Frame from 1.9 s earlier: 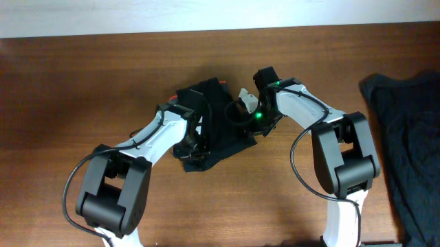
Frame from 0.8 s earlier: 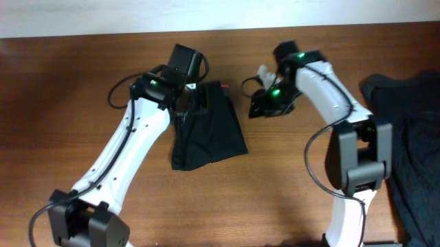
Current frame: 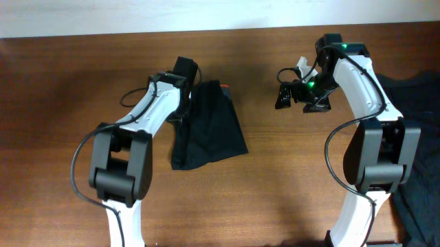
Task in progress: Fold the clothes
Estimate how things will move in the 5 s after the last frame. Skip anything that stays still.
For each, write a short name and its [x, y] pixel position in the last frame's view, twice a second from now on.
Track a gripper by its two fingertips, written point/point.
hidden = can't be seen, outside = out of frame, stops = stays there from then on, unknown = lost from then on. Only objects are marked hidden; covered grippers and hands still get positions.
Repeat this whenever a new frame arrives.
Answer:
folded black shorts with red trim: [208, 127] [189, 122] [189, 122] [189, 122] [189, 122] [160, 122] [124, 129] [117, 130] [115, 129] [107, 124] [101, 121]
robot's left gripper: [186, 115]/[186, 115] [165, 110]/[165, 110] [179, 73]/[179, 73] [223, 104]/[223, 104] [210, 111]/[210, 111] [181, 107]/[181, 107] [131, 107]/[131, 107] [105, 93]/[105, 93] [123, 141]/[123, 141] [105, 149]/[105, 149] [74, 135]/[74, 135]

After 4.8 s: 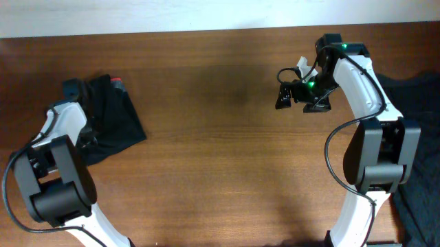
folded black shorts with red trim: [102, 121] [100, 120] [98, 119] [96, 117] [93, 115] [93, 115] [93, 115] [83, 116] [77, 116] [73, 117] [71, 117]
robot's left gripper: [85, 140]/[85, 140] [66, 120]/[66, 120] [92, 134]/[92, 134] [93, 136]/[93, 136] [82, 132]/[82, 132] [99, 96]/[99, 96] [119, 111]/[119, 111] [107, 111]/[107, 111] [95, 112]/[95, 112] [95, 72]/[108, 69] [92, 76]/[125, 69]

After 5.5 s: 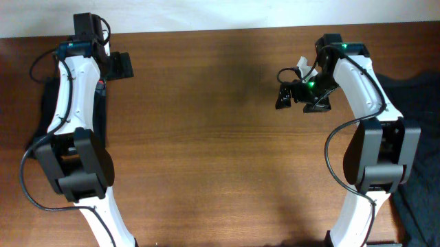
robot's right gripper: [277, 107]/[303, 110] [277, 107]/[303, 110] [277, 106]/[303, 110] [277, 106]/[303, 110] [277, 106]/[303, 110] [277, 106]/[303, 110] [277, 106]/[303, 110] [277, 106]/[303, 110] [277, 106]/[303, 110] [276, 96]/[304, 97] [281, 94]/[320, 75]

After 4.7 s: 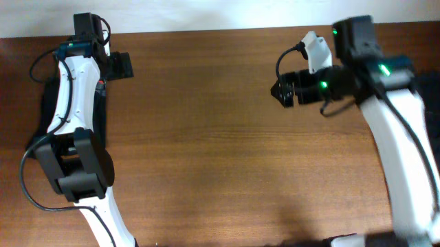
robot's left gripper: [92, 76]/[125, 69] [92, 76]/[125, 69] [92, 76]/[125, 69] [92, 76]/[125, 69] [92, 76]/[125, 69] [92, 76]/[125, 69] [92, 76]/[125, 69] [91, 76]/[124, 69] [30, 38]/[80, 26] outside/[44, 42] [22, 139]/[79, 121]
robot's right gripper: [272, 91]/[304, 84] [299, 107]/[343, 83] [311, 149]/[357, 127] [299, 150]/[338, 137] [293, 154]/[328, 143] stops

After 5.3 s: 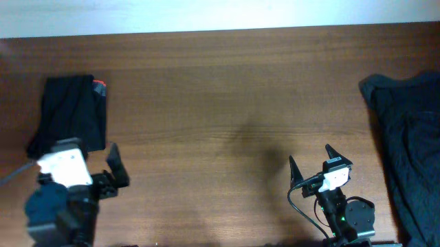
robot's left gripper: [66, 155]/[113, 144] [94, 148]/[135, 145] [102, 155]/[141, 152] [103, 160]/[141, 156] [97, 163]/[135, 155] [97, 163]/[135, 155] [98, 163]/[135, 155] [104, 161]/[141, 155] stops
robot's right gripper: [292, 156]/[327, 146] [292, 156]/[327, 146] [292, 156]/[327, 146] [292, 156]/[327, 146] [292, 156]/[327, 146] [292, 156]/[327, 146] [292, 156]/[327, 146] [292, 156]/[327, 146] [304, 152]/[340, 146] stops

